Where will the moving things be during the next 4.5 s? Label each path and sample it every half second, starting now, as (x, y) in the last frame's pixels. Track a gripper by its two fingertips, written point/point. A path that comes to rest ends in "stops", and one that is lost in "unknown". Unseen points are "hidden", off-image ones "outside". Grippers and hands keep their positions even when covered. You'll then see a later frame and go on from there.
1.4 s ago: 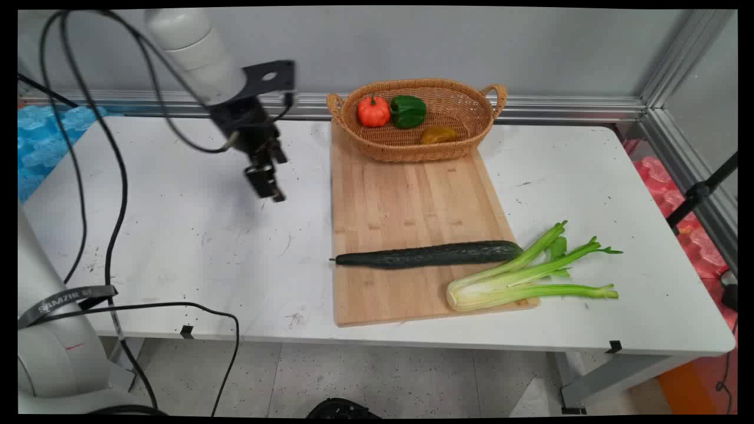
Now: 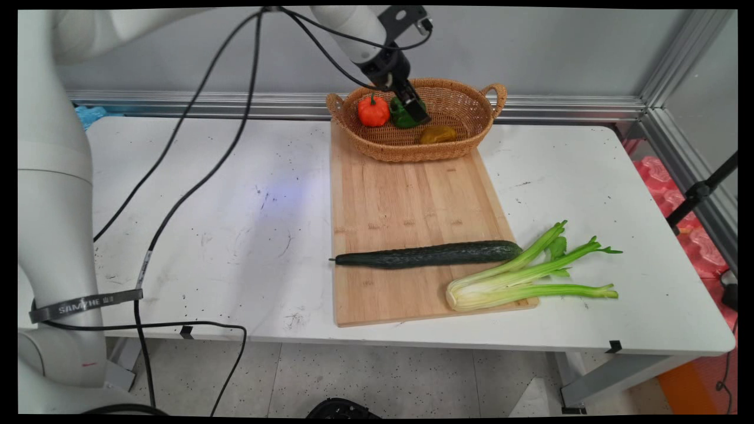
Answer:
yellow-brown potato: (439, 138) (439, 137) (438, 137) (445, 132) (456, 114) (470, 107) (474, 132) (466, 164) (459, 185) (456, 193)
robot gripper: (426, 121)/(419, 101) (434, 130)/(426, 111) (442, 138)/(433, 120) (450, 135)/(442, 121) (462, 118)/(455, 105) (476, 110)/(469, 97) (482, 136)/(475, 120) (473, 170)/(468, 152) (464, 192)/(460, 173) (461, 200)/(457, 181)

